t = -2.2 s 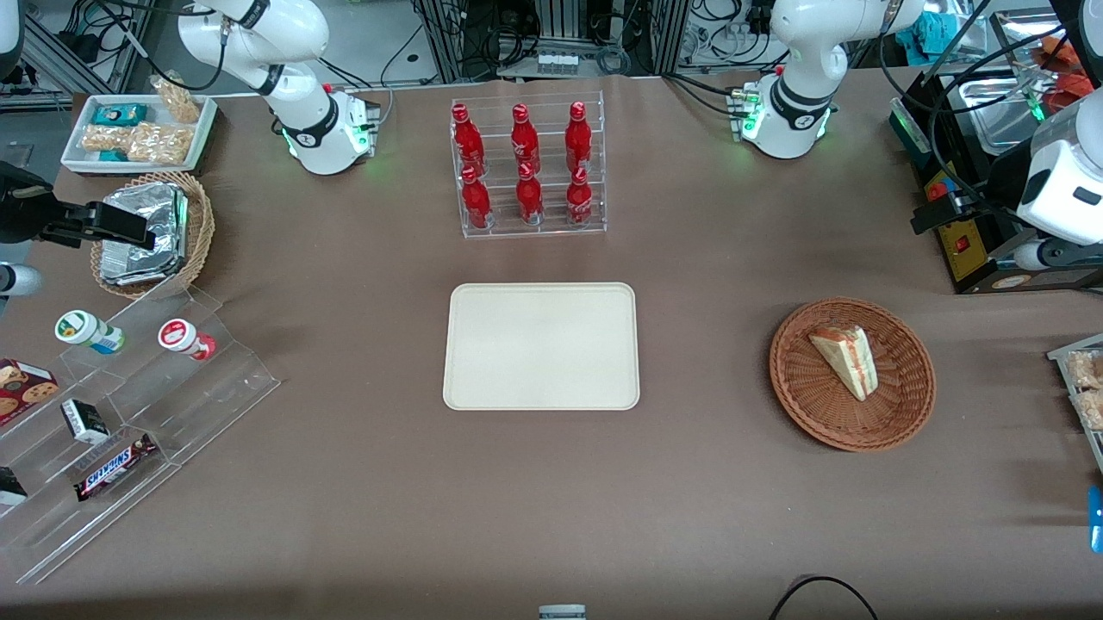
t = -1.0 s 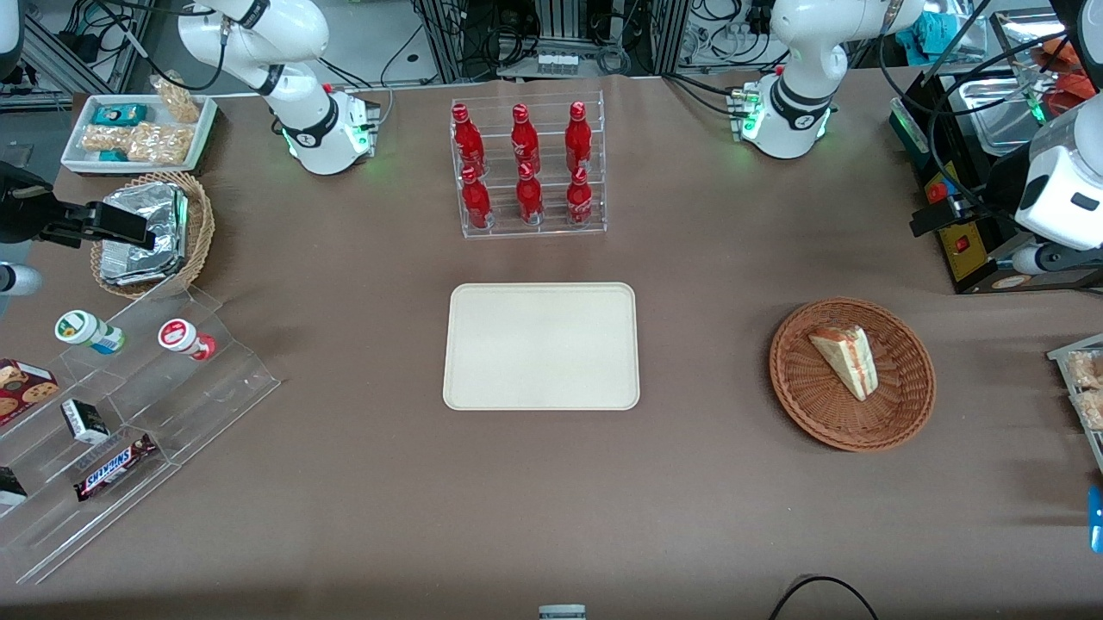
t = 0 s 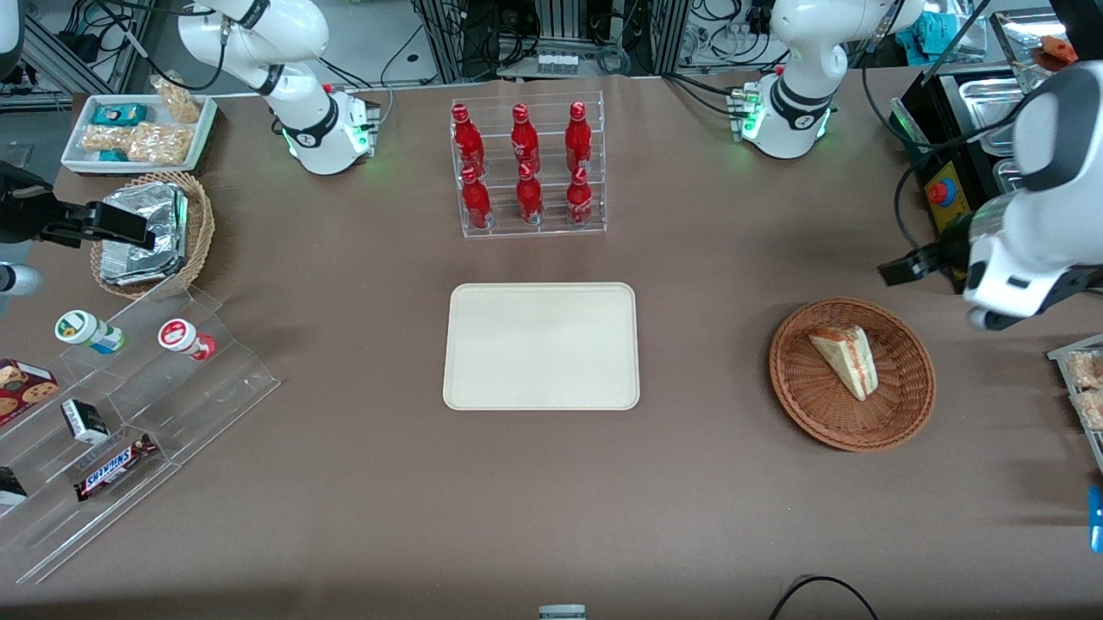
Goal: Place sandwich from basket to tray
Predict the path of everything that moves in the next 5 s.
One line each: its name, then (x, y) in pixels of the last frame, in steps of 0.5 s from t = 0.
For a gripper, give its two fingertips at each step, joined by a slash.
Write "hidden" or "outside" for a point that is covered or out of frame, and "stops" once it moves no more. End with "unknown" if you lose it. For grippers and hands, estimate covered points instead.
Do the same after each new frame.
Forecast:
triangular sandwich: (846, 358) (846, 358) (846, 358) (846, 358) (847, 358) (849, 357) (850, 356) (838, 343) (774, 329) (684, 319) hidden
gripper: (884, 271)/(937, 244) (843, 332)/(884, 307) (830, 359)/(866, 334) (827, 360)/(859, 335) (836, 353)/(848, 343) (843, 347)/(851, 342) (841, 346)/(849, 342) (837, 337)/(845, 334) (783, 316)/(794, 313) (677, 299)/(689, 297) (602, 312)/(618, 308)

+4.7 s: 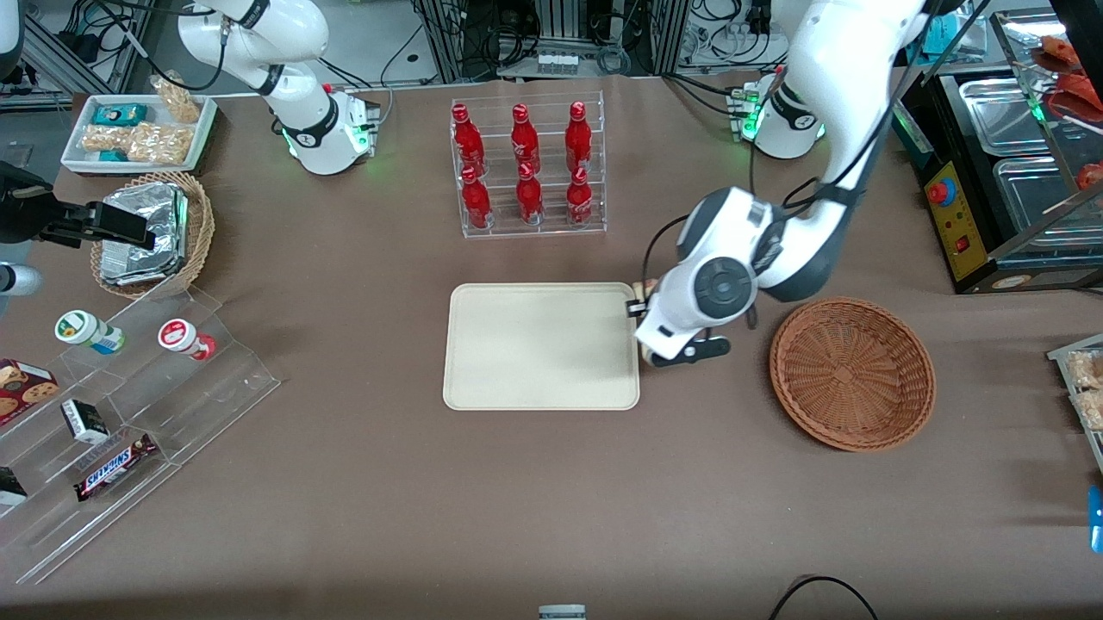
triangular sandwich: (653, 315) hidden hidden (560, 340) stops
gripper: (650, 307)/(663, 304) (581, 312)/(597, 308) (558, 326)/(574, 321) (552, 330)/(572, 324) (551, 324)/(572, 319) (539, 322)/(569, 316) (528, 321)/(570, 311) (528, 323)/(570, 314) (532, 330)/(576, 319) (570, 334)/(617, 317) (684, 302)/(740, 283)

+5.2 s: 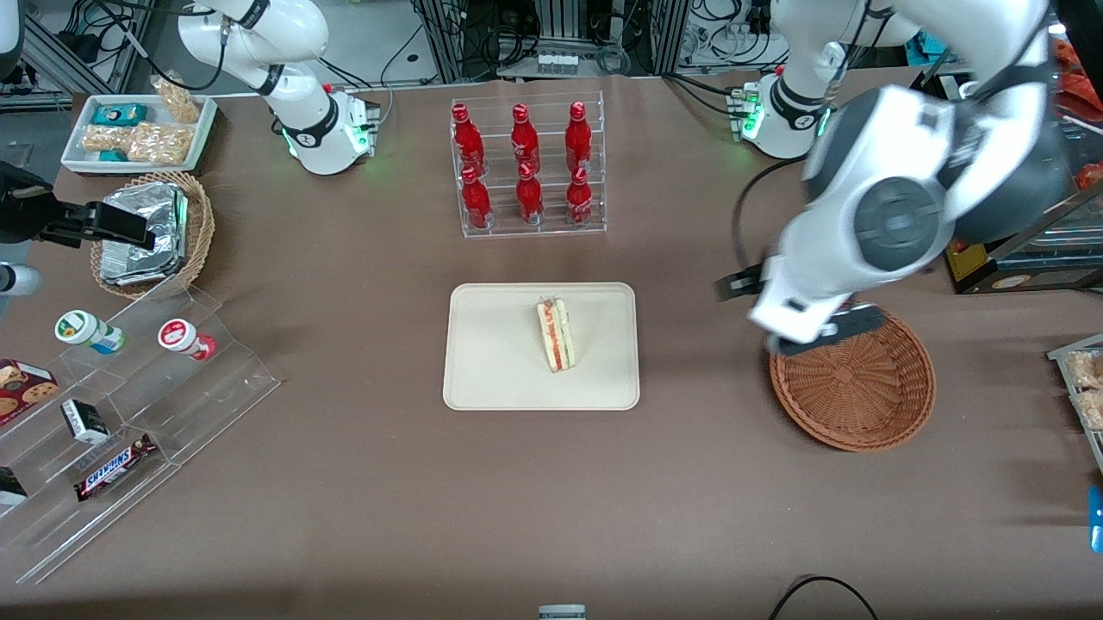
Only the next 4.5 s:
gripper: (734, 289)/(793, 269) (872, 240)/(942, 231) (884, 247)/(956, 239) (899, 261)/(965, 250) (898, 257)/(964, 246) (896, 245)/(962, 233) stops

